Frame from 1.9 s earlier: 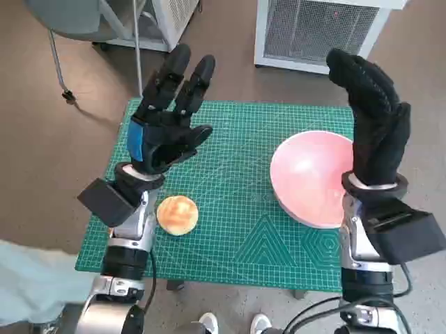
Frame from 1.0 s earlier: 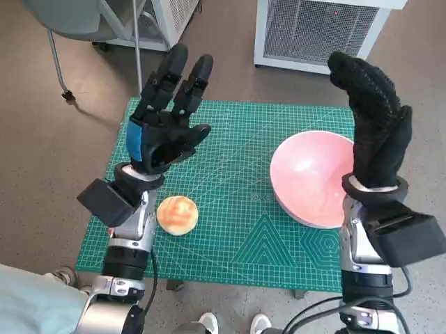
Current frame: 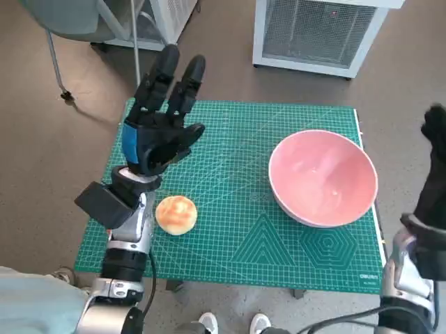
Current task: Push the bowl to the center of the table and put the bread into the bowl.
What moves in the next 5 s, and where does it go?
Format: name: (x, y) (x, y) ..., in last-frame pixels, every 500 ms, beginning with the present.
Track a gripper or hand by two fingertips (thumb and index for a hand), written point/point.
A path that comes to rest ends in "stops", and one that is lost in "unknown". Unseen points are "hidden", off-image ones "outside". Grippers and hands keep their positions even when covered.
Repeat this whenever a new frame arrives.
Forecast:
pink bowl: (325, 179) (325, 179) (312, 177) (288, 177) (277, 174) (267, 172) (256, 169) stops
left gripper: (203, 126)/(201, 56) (203, 125)/(200, 57) (203, 125)/(199, 58) (198, 125)/(195, 58) (176, 134)/(173, 68) (154, 144)/(150, 77) (132, 154)/(128, 87) (96, 185)/(122, 136) (103, 189)/(129, 157) (110, 192)/(137, 177) (115, 197)/(144, 194)
hand on the right: (445, 157)/(435, 106) (445, 161)/(417, 141) (407, 157)/(376, 141) (377, 135)/(346, 125) (385, 125)/(348, 109) (394, 116)/(350, 93) (402, 106)/(353, 77) (424, 125)/(364, 76) (420, 127)/(359, 77) (416, 129)/(354, 78) (412, 131)/(350, 80)

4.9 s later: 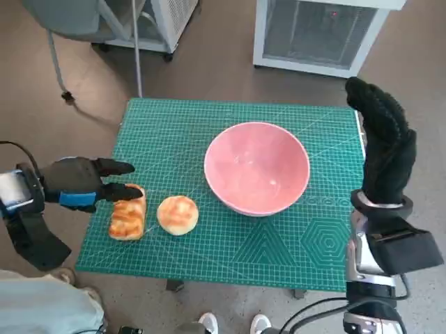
oblong bread loaf: (128, 212) (132, 211) (137, 210) (143, 210) (155, 219) (158, 230) (144, 225) (131, 169) (160, 141) (191, 151) (222, 161)
round bread bun: (178, 215) (178, 215) (179, 215) (181, 215) (189, 227) (192, 239) stops
left gripper: (115, 195)/(143, 194) (117, 206)/(151, 194) (120, 218)/(159, 193) (125, 224)/(171, 195) (140, 234)/(181, 211) (143, 242)/(175, 232) (128, 229)/(157, 222) (113, 178)/(143, 166) (140, 149)/(172, 140) (173, 157)/(205, 149) (206, 166)/(238, 158)
hand on the right: (413, 131)/(351, 79) (410, 133)/(349, 82) (408, 135)/(347, 84) (406, 136)/(346, 86) (406, 138)/(347, 88) (404, 138)/(345, 88) (404, 138)/(345, 87) (399, 138)/(339, 88) (397, 138)/(338, 89) (398, 143)/(338, 93) (399, 148)/(339, 97)

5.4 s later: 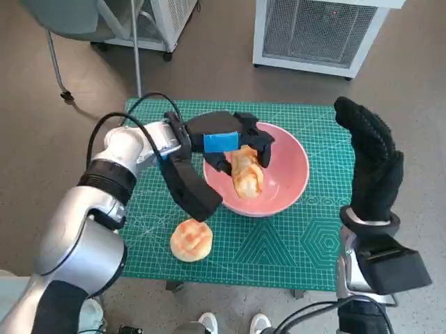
oblong bread loaf: (247, 169) (260, 177) (257, 175) (252, 176) (257, 176) (264, 175) stops
round bread bun: (191, 241) (191, 241) (191, 241) (193, 240) (195, 239) (192, 239) (194, 239) (195, 239) (198, 216) (202, 178) (206, 140)
left gripper: (232, 173)/(265, 166) (231, 177)/(270, 133) (198, 180)/(243, 117) (161, 206)/(213, 139) (137, 246)/(196, 180) (143, 260)/(203, 202) (156, 262)/(213, 211) (169, 265)/(223, 220) (178, 244)/(229, 201) (185, 206)/(232, 163) (191, 168)/(234, 125)
hand on the right: (399, 152)/(339, 99) (398, 152)/(339, 99) (398, 151)/(338, 98) (397, 150)/(337, 98) (394, 150)/(334, 97) (391, 148)/(331, 97) (395, 149)/(334, 98) (399, 150)/(337, 99) stops

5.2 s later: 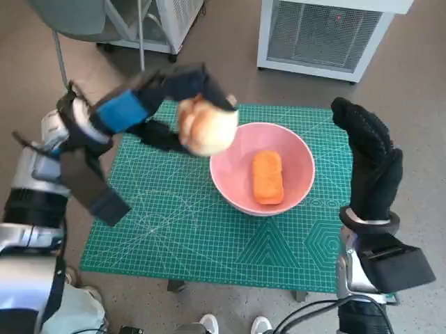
round bread bun: (208, 125) (248, 132) (247, 152) (244, 155) (240, 146) (231, 122) (234, 112) (262, 145) (257, 167) (243, 185) (240, 185)
left gripper: (194, 152)/(236, 109) (239, 159)/(277, 122) (233, 174)/(277, 136) (233, 179)/(273, 133) (233, 172)/(264, 116) (229, 151)/(246, 87) (235, 141)/(243, 75) (260, 166)/(277, 111) (259, 178)/(277, 119) (259, 179)/(278, 110) (252, 166)/(266, 95)
hand on the right: (399, 150)/(337, 100) (397, 148)/(335, 98) (399, 150)/(337, 99) (399, 150)/(337, 99) (402, 146)/(339, 94) (410, 137)/(344, 82) (414, 130)/(346, 74) (405, 128)/(339, 75) (408, 132)/(341, 78) stops

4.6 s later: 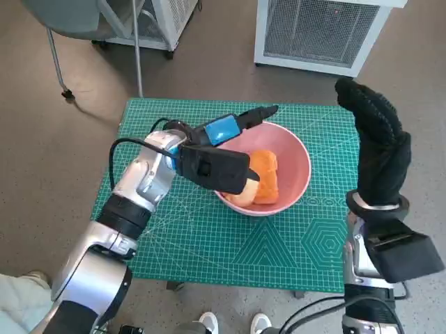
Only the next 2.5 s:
round bread bun: (240, 189) (240, 184) (239, 180) stops
left gripper: (259, 179)/(278, 108) (250, 163)/(263, 92) (240, 148)/(247, 77) (187, 121)/(202, 54) (171, 140)/(197, 63) (169, 141)/(200, 66)
hand on the right: (407, 134)/(340, 81) (406, 134)/(339, 80) (405, 135)/(338, 80) (410, 131)/(341, 74) (411, 125)/(341, 66) (412, 122)/(341, 64)

